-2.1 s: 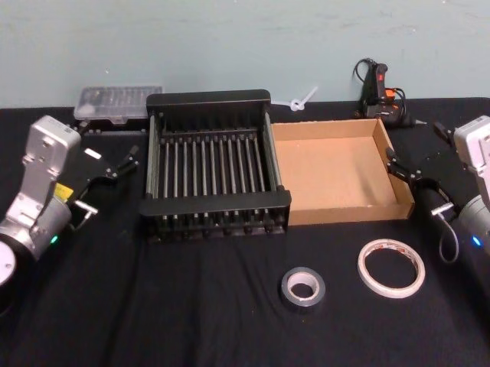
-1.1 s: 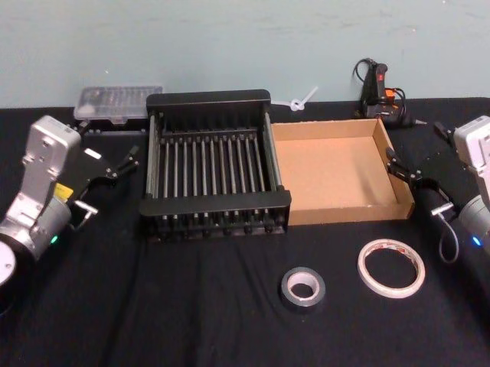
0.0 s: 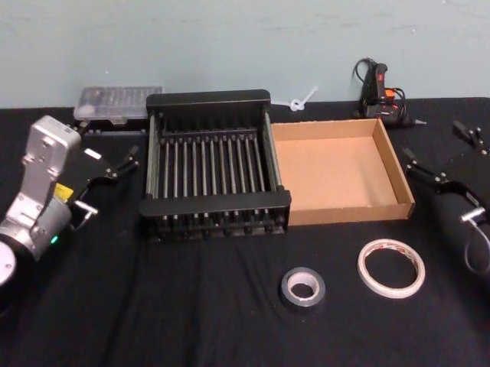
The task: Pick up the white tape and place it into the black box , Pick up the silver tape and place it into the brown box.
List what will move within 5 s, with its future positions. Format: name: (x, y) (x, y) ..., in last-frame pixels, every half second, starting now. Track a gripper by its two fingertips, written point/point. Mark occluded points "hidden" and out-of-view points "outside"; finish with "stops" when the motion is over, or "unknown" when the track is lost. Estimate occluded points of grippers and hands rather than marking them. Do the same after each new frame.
robot's right gripper: (407, 150)/(453, 127) (401, 189)/(444, 163) (386, 241)/(423, 210) (376, 274)/(409, 242) (366, 289)/(398, 257) (361, 297)/(391, 266) (359, 298)/(389, 268) (359, 297)/(389, 268) (359, 297)/(390, 268) (363, 292)/(384, 271) (372, 286)/(379, 279)

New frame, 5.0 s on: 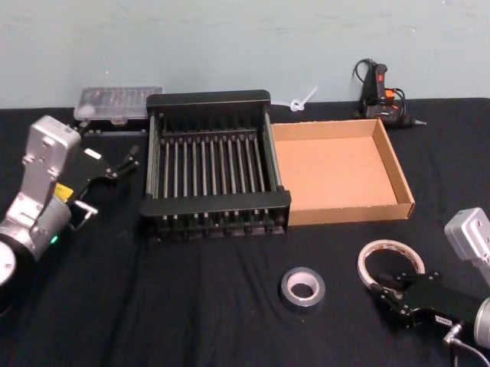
white tape roll: (391, 268) (399, 269) (398, 261) (370, 223) (343, 185) (311, 158) (274, 148) (250, 145) (245, 141) (243, 148) (231, 185)
robot's right gripper: (372, 286)/(379, 279) (375, 284)/(378, 281) (374, 275)/(378, 272) (354, 233)/(358, 229) (323, 194)/(327, 190) (289, 175)/(292, 171) (252, 170)/(255, 165) (228, 168)/(231, 163) (225, 161)/(228, 157) (224, 161)/(228, 156) (216, 170)/(231, 147)

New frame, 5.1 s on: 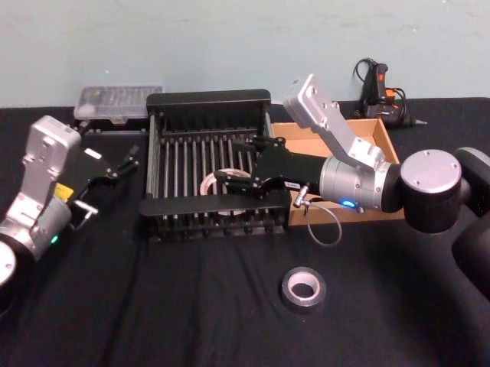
robot's right gripper: (215, 172)/(232, 146) (215, 178)/(239, 141) (243, 175)/(269, 137) (288, 204)/(313, 165) (298, 256)/(321, 217) (300, 283)/(320, 244) (299, 283)/(320, 245) (298, 282)/(319, 245) (296, 282)/(317, 246) (296, 282)/(318, 245) (300, 275)/(313, 252)

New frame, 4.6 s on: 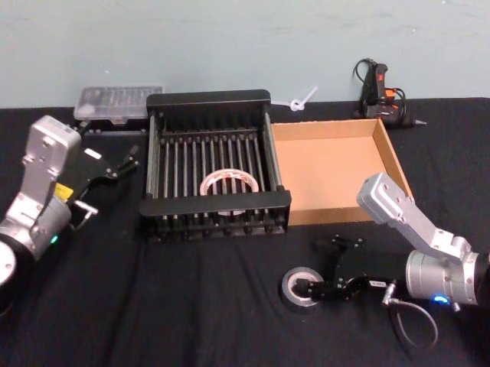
silver tape roll: (303, 290) (304, 287) (309, 283) (320, 252) (332, 222) (347, 189) (347, 169) (345, 163) (344, 169) (342, 178) (341, 183)
robot's right gripper: (297, 281)/(317, 246) (301, 273)/(312, 254) (307, 266)/(310, 260) (308, 258)/(312, 252) (330, 211)/(335, 205) (354, 172)/(360, 168) (352, 153)/(358, 150) (351, 150)/(357, 147) (347, 151)/(359, 145) (338, 155)/(366, 140) (335, 157)/(370, 139)

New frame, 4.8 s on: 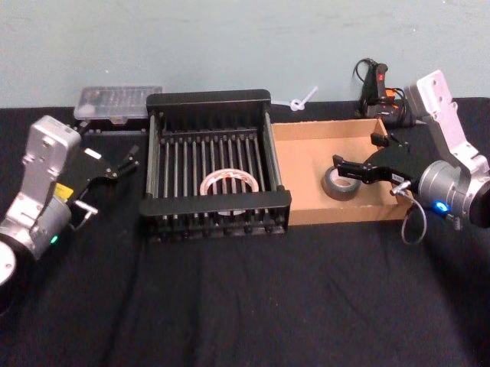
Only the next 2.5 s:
robot's right gripper: (335, 157)/(370, 139) (335, 157)/(371, 138) (353, 144)/(395, 126) (354, 159)/(399, 142) stops

